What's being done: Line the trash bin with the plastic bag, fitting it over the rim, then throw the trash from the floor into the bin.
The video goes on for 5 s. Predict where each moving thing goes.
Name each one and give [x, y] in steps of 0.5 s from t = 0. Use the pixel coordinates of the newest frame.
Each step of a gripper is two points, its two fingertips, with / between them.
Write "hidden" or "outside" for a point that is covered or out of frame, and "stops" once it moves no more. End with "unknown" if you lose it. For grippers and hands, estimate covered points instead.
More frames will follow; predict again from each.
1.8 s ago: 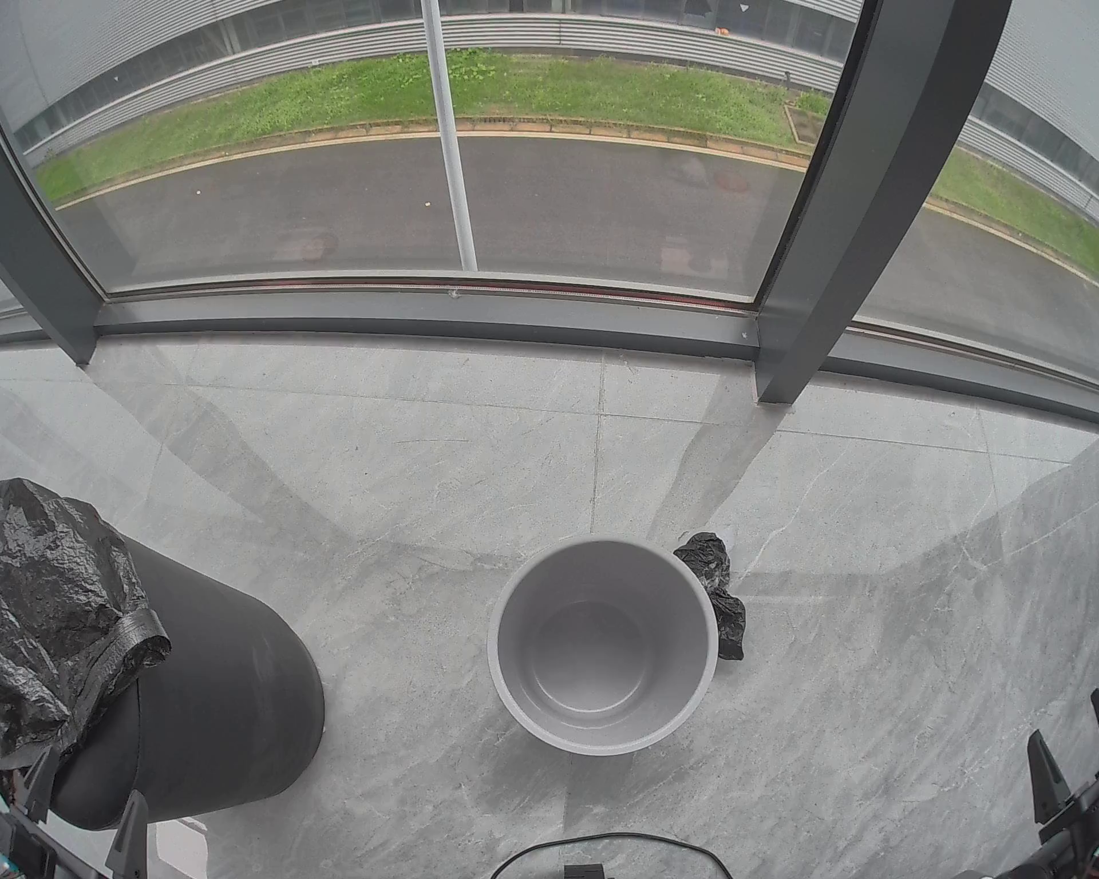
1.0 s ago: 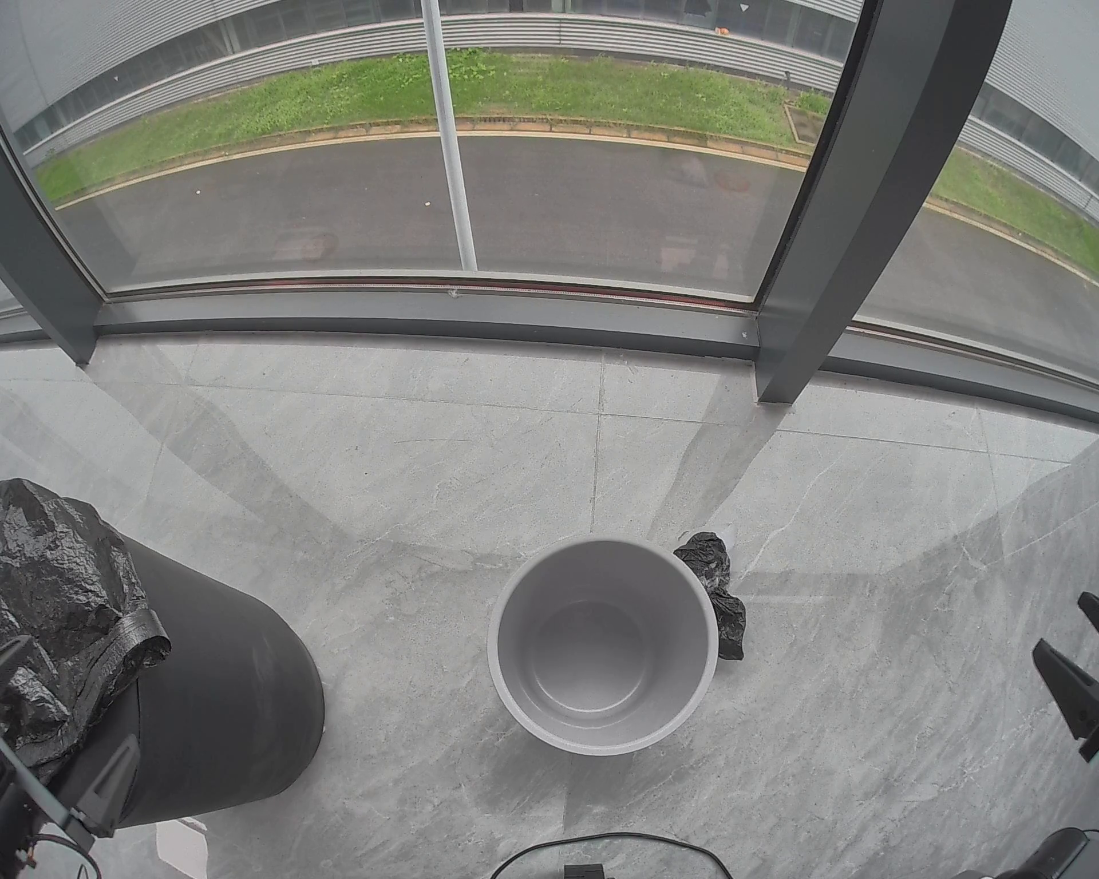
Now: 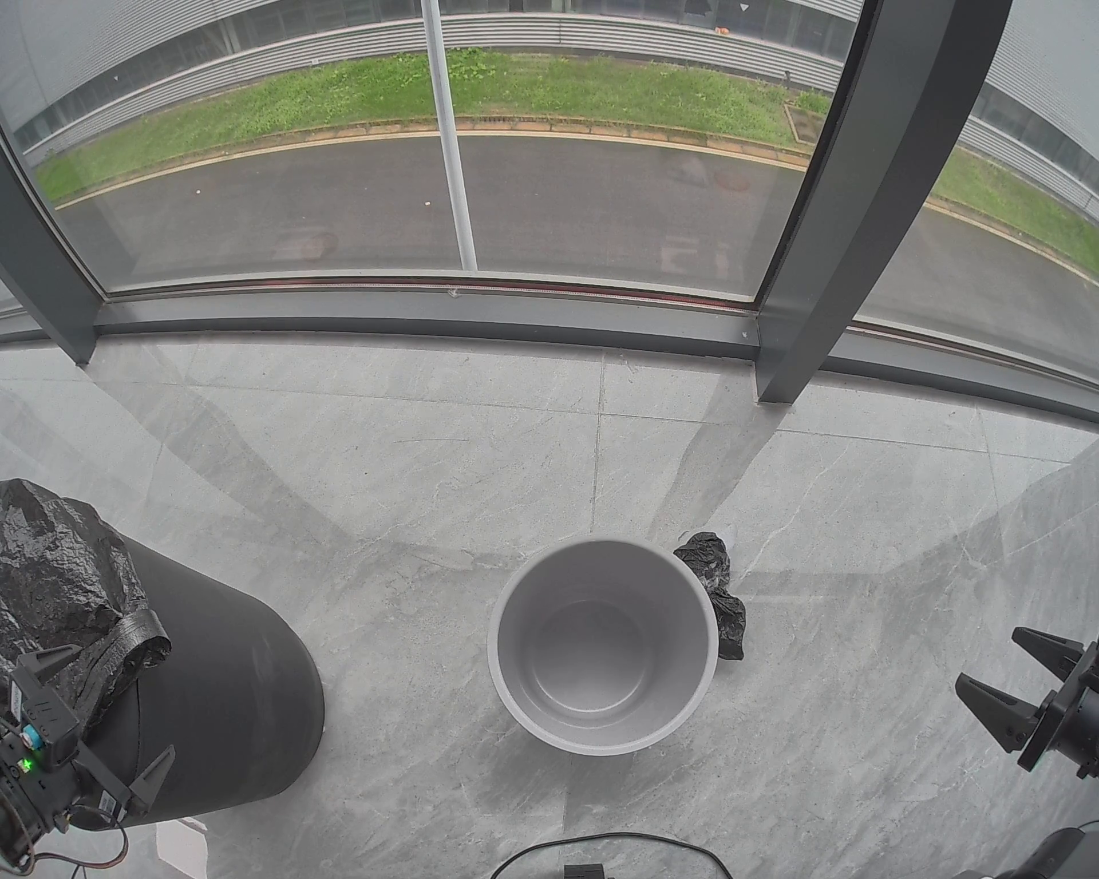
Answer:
black plastic bin liner: [65, 618] [67, 619] [68, 621] [65, 624] [59, 629] [57, 611] [96, 540] [226, 457] [358, 414] [407, 399] [443, 390]
robot's left gripper: [84, 654]/[171, 748] [72, 595]/[159, 679] [81, 578]/[164, 657] [75, 560]/[159, 634] [121, 602]/[125, 605] [117, 545]/[121, 547] [145, 353]/[148, 350] [275, 282]/[277, 276] [337, 247]/[338, 239] [427, 250]/[428, 241] [488, 248]/[489, 237]
robot's right gripper: [967, 677]/[1019, 633] [970, 682]/[1022, 637] [968, 689]/[1019, 644] [968, 690]/[1019, 644] [969, 688]/[1021, 642] [976, 581]/[1026, 544] [860, 396]/[926, 387] [715, 470]/[798, 449] [650, 531]/[739, 497] [550, 592]/[651, 548] [521, 642]/[621, 594]

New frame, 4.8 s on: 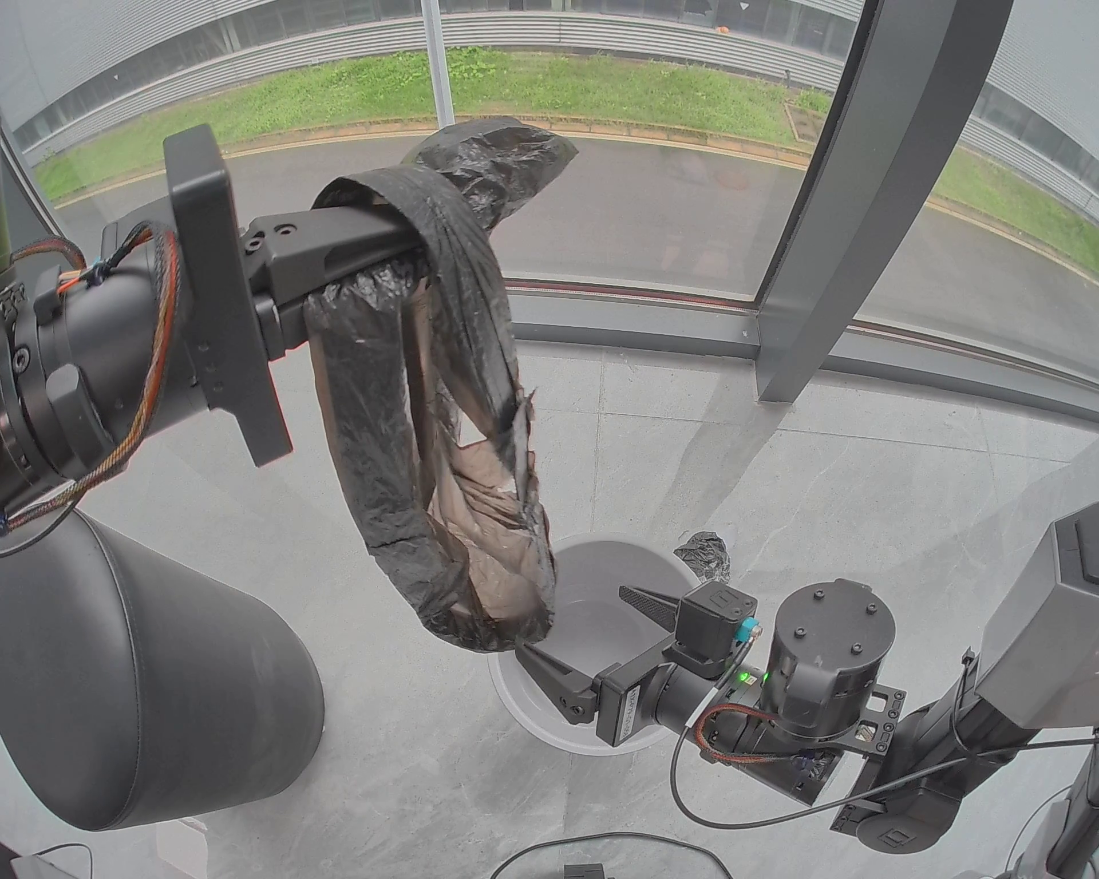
black plastic bin liner: [440, 391] [447, 389] [455, 387] [463, 385] [471, 424] [478, 494] [520, 549] [583, 609] [610, 682] [601, 699] [596, 694]
robot's left gripper: [466, 232]/[467, 222] [496, 255]/[497, 244] [496, 251]/[498, 240] [497, 254]/[498, 243] [489, 263]/[490, 252] [475, 338]/[477, 330] [487, 392]/[489, 385] [516, 500]/[519, 495] [520, 621]/[524, 618] [529, 655]/[532, 652] [545, 650]/[548, 647]
robot's right gripper: [523, 641]/[623, 592] [513, 586]/[620, 552] [503, 602]/[606, 572] [542, 587]/[570, 579] [561, 609]/[565, 607] [604, 682]/[607, 679] [656, 646]/[659, 643] [721, 608]/[725, 607] [739, 679]/[742, 678] [699, 694]/[703, 692] [674, 675]/[678, 674]

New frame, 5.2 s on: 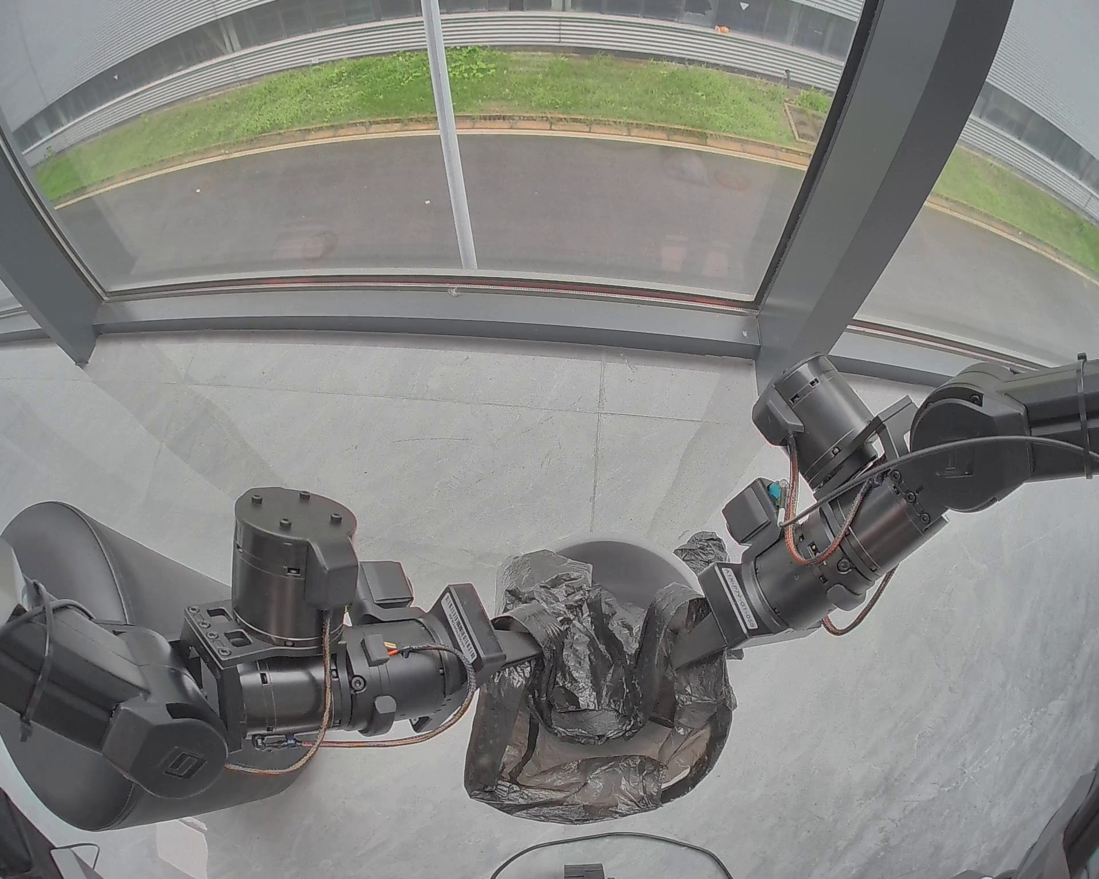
black plastic bin liner: [598, 694] [598, 696] [599, 699] [599, 701] [598, 701] [599, 699] [602, 700] [602, 696] [596, 688] [587, 678] [582, 677]
robot's left gripper: [549, 652]/[552, 648] [557, 651]/[560, 648] [558, 662]/[561, 659] [556, 675]/[559, 673] [557, 675]/[560, 672] [562, 670]/[564, 668] [559, 674]/[561, 672] [557, 671]/[559, 668] [555, 665]/[558, 662] [539, 621]/[542, 618] [533, 612]/[535, 609]
robot's right gripper: [675, 661]/[678, 660] [670, 646]/[673, 645] [669, 659]/[671, 658] [677, 687]/[680, 687] [682, 684]/[685, 684] [684, 682]/[687, 681] [667, 684]/[715, 675] [668, 650]/[735, 635] [668, 648]/[742, 609] [589, 699]/[660, 629] [576, 742]/[641, 668]

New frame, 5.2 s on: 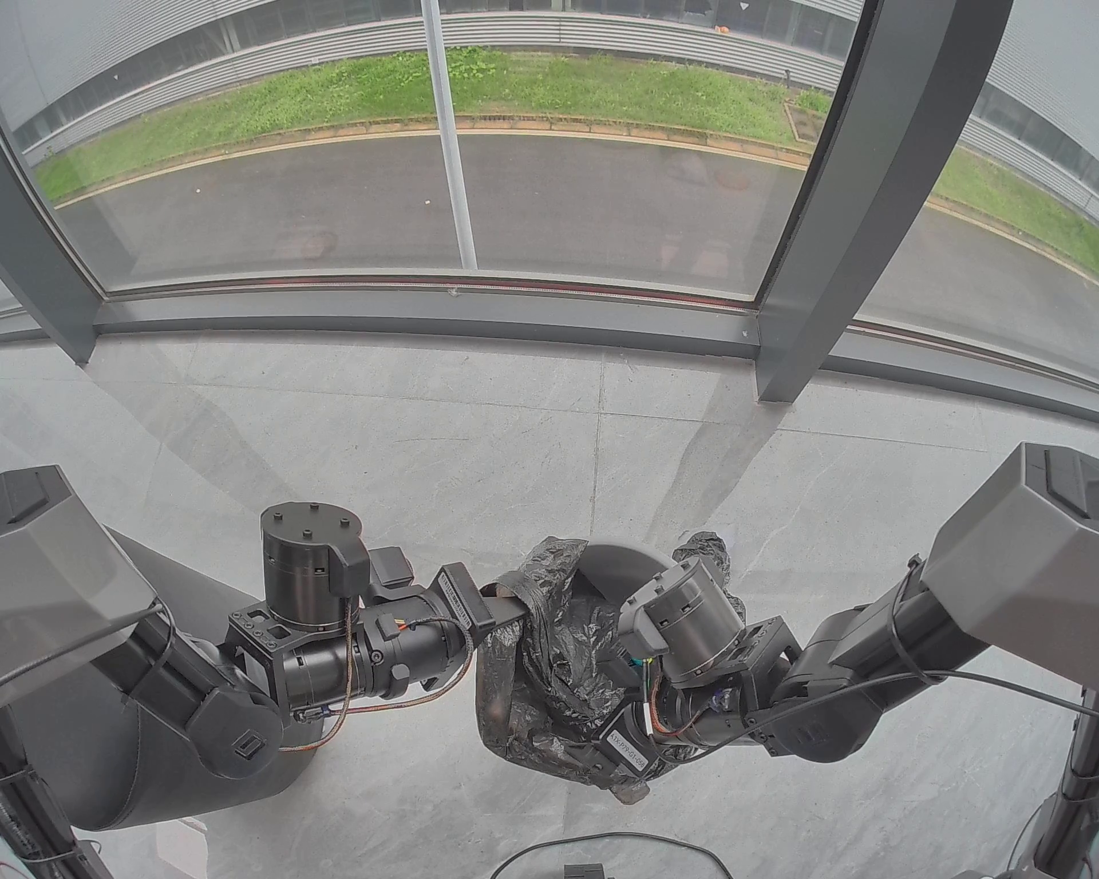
black plastic bin liner: [580, 676] [582, 673] [580, 671] [582, 670] [594, 664] [599, 656] [597, 647] [595, 639] stops
robot's left gripper: [533, 611]/[535, 608] [532, 611]/[535, 608] [532, 612]/[534, 609] [530, 615]/[533, 612] [517, 622]/[520, 620] [515, 613]/[518, 611] [501, 598]/[504, 596] [490, 570]/[493, 568] [490, 563]/[493, 561] [491, 574]/[493, 573] [461, 589]/[523, 561]
robot's right gripper: [573, 744]/[637, 670] [577, 738]/[640, 669] [608, 700]/[614, 694] [623, 680]/[626, 677] [677, 622]/[680, 619] [675, 567]/[679, 565] [675, 536]/[678, 534] [669, 529]/[672, 527] [669, 519]/[673, 517] [669, 518]/[672, 516] [645, 526]/[695, 505]

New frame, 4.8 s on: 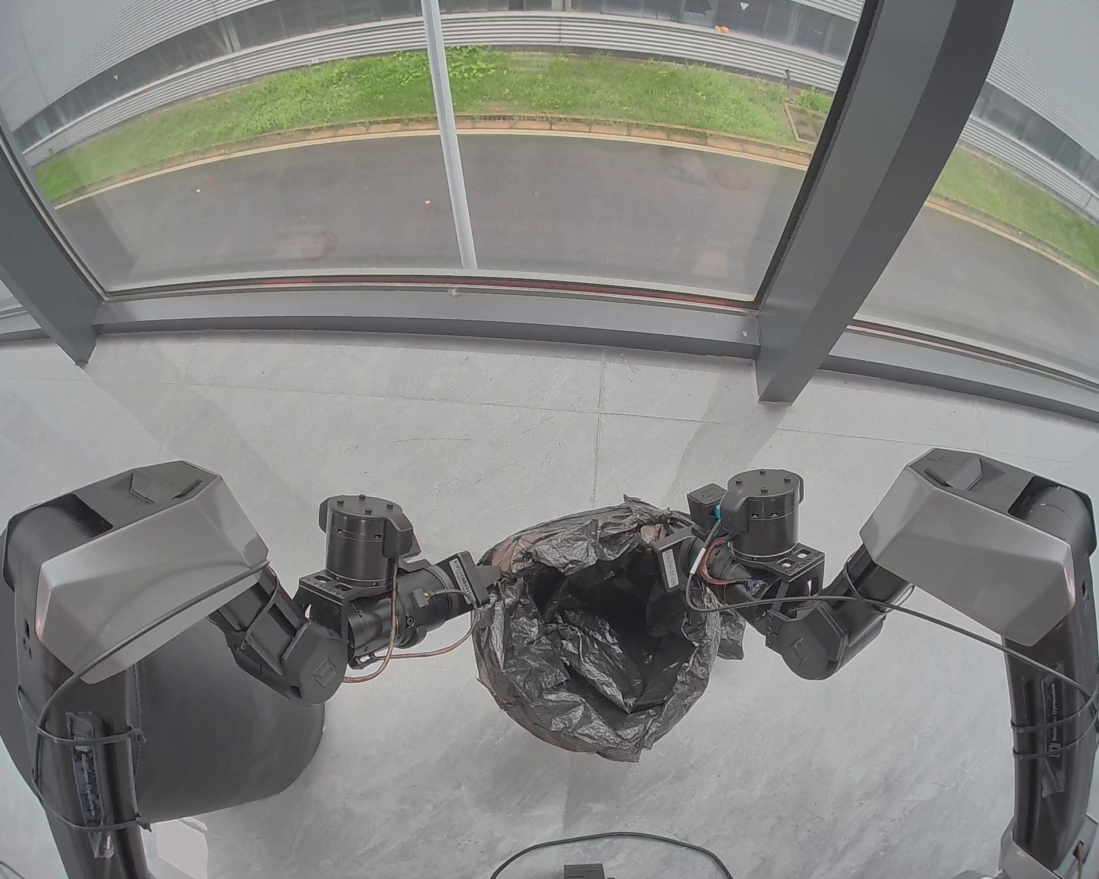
black plastic bin liner: [594, 628] [587, 640] [586, 639] [586, 644] [586, 645] [587, 644] [580, 636] [570, 641] stops
round grey trash bin: [596, 635] [589, 646] [587, 646] [587, 647] [587, 647] [587, 646] [580, 640] [572, 642] stops
robot's left gripper: [480, 584]/[500, 575] [459, 588]/[524, 559] [439, 603]/[504, 574] [425, 621]/[491, 592] [429, 630]/[499, 603] [438, 646]/[511, 632] [422, 661]/[496, 653] [432, 651]/[506, 635] [423, 609]/[498, 591] [373, 560]/[440, 532] [353, 549]/[414, 517]
robot's right gripper: [668, 518]/[673, 516] [632, 525]/[708, 494] [637, 512]/[716, 483] [637, 526]/[717, 497] [569, 562]/[652, 522] [578, 554]/[658, 520] [604, 535]/[682, 506] [582, 576]/[662, 539] [599, 548]/[686, 516] [682, 488]/[759, 485] [688, 495]/[757, 495]

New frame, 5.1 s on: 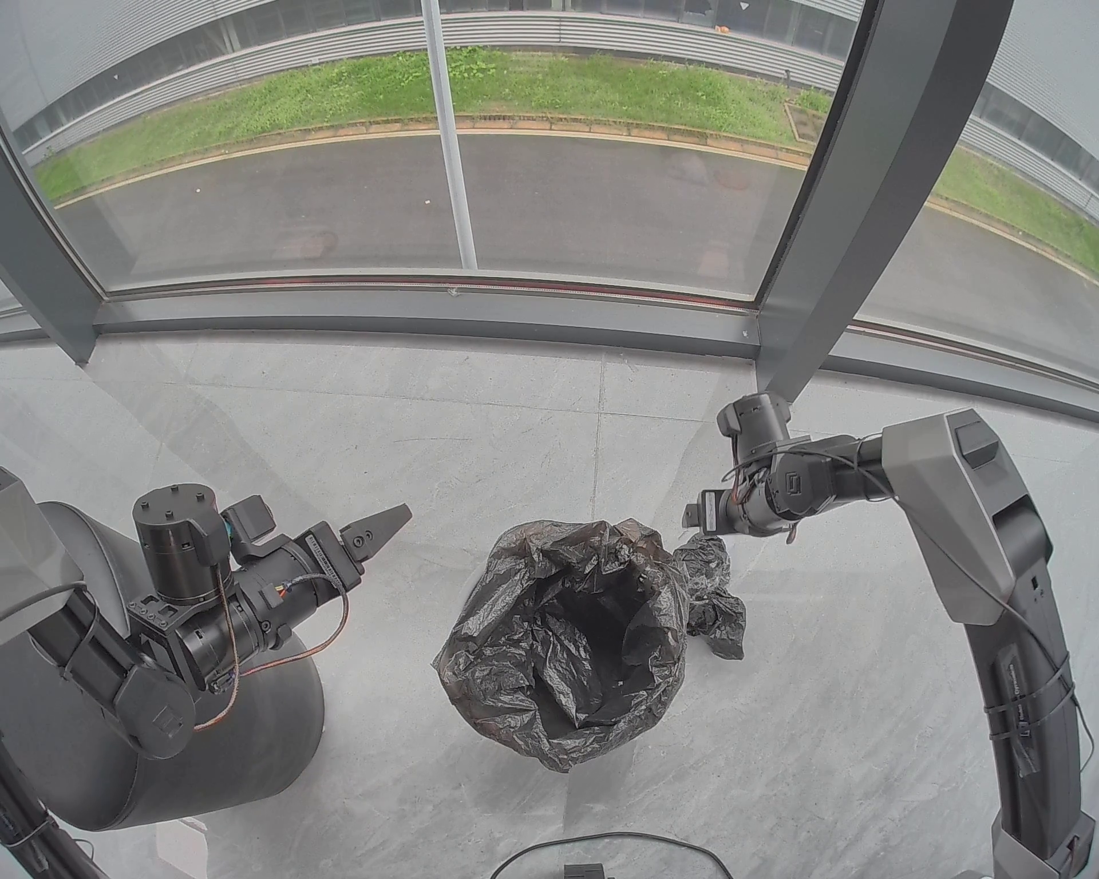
small crumpled black plastic trash: [713, 594] [713, 594] [714, 603] [715, 616] [716, 608] [725, 594] [735, 566] [702, 513] [705, 516] stops
robot's right gripper: [689, 522]/[757, 521] [682, 607]/[746, 601] [705, 658]/[726, 654] [740, 717]/[743, 716] [745, 700]/[747, 699] [755, 636]/[758, 635] [762, 574]/[765, 574] [760, 541]/[763, 540] [733, 549]/[740, 548] [704, 538]/[778, 524] [687, 515]/[756, 494]

